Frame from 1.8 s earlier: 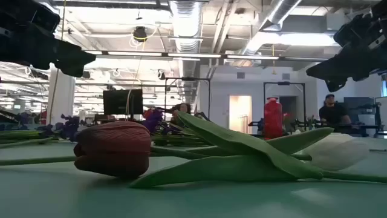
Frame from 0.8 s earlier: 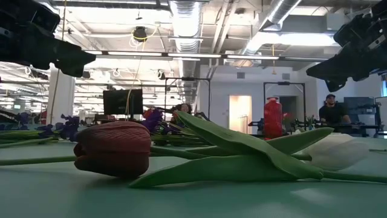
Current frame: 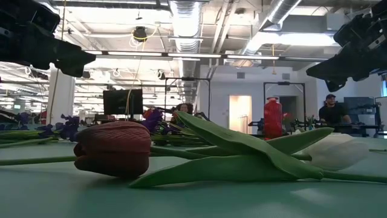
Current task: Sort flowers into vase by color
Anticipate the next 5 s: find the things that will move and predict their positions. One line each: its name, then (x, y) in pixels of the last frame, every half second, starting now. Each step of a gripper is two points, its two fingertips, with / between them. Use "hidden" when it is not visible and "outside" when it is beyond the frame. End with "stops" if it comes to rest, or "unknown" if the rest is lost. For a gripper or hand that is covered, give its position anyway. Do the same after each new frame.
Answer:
pale flower with leafy stem: (336, 145) (336, 145) (336, 145) (336, 145) (336, 145) (336, 145) (336, 145) (334, 143) (320, 119) (282, 65) hidden
robot's left gripper: (94, 60)/(80, 54) (94, 60)/(80, 54) (93, 61)/(81, 52) (104, 48)/(97, 38) (120, 43)/(118, 37) (127, 46)/(122, 40) (126, 49)/(122, 43) (126, 50)/(122, 44) (126, 52)/(122, 46) (126, 52)/(122, 46) (122, 71)/(122, 70)
robot's right gripper: (308, 72)/(307, 73) (308, 72)/(307, 73) (308, 71)/(307, 73) (303, 53)/(303, 55) (314, 92)/(316, 93) (322, 125)/(332, 125) (325, 139)/(336, 138) (330, 150)/(337, 149) (317, 123)/(317, 123) (259, 48)/(259, 48) outside

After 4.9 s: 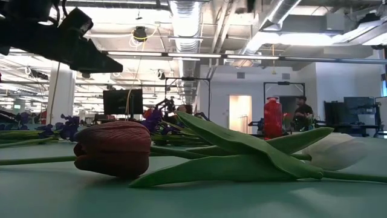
robot's left gripper: (123, 70)/(122, 69) (120, 76)/(120, 76) (118, 81)/(118, 82) (116, 86)/(115, 87) (116, 86)/(115, 86) (115, 88)/(114, 88) (115, 88)/(113, 88) (114, 90)/(112, 90) (113, 91)/(111, 92) stops
robot's right gripper: outside outside outside outside outside outside outside outside outside (168, 55)/(179, 78) (170, 106)/(180, 117)

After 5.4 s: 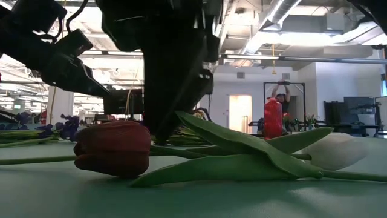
red tulip: (227, 154) (233, 159) (239, 163) stops
white tulip: (224, 151) (224, 151) (224, 150) (221, 147) (209, 91) (190, 61) (215, 2) hidden hidden (107, 30) (112, 33)
robot's left gripper: (110, 96)/(108, 97) (111, 96)/(108, 96) (110, 96)/(108, 97) (110, 96)/(108, 97) (110, 96)/(108, 97) (109, 98)/(107, 99) (110, 97)/(108, 96) (109, 98)/(109, 96) (109, 92)/(105, 87) (103, 46)/(89, 31) (110, 54)/(102, 35)
robot's right gripper: (147, 129)/(160, 138) (170, 151)/(179, 154) (190, 175)/(196, 172) (190, 168)/(191, 168) (202, 99)/(202, 99) (223, 69)/(221, 68) outside outside outside (129, 23)/(128, 22) (129, 30)/(128, 29)

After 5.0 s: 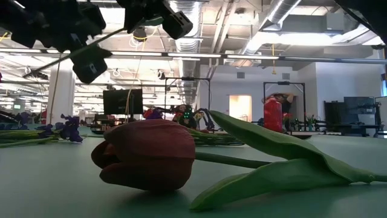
robot's left gripper: (110, 54)/(102, 35) (110, 50)/(101, 31) (101, 39)/(100, 38) (105, 32)/(105, 32) (122, 48)/(122, 48) outside outside outside stops
robot's right gripper: (129, 30)/(128, 29) (125, 31)/(124, 29) (120, 31)/(118, 28) (119, 36)/(109, 23) (164, 67)/(153, 53) (179, 95)/(175, 94) (168, 93)/(166, 92) (162, 90)/(160, 90) stops

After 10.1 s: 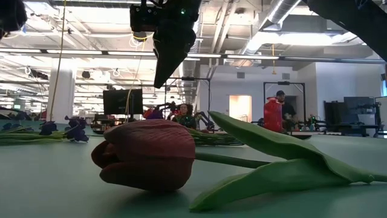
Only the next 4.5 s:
robot's right gripper: (155, 88)/(155, 88) (154, 88)/(155, 88) (152, 87)/(153, 87) (152, 87)/(153, 87) (152, 87)/(153, 87) (152, 87)/(153, 87) (152, 87)/(153, 87) (150, 86)/(155, 88) (164, 91)/(167, 91) (181, 79)/(182, 78)

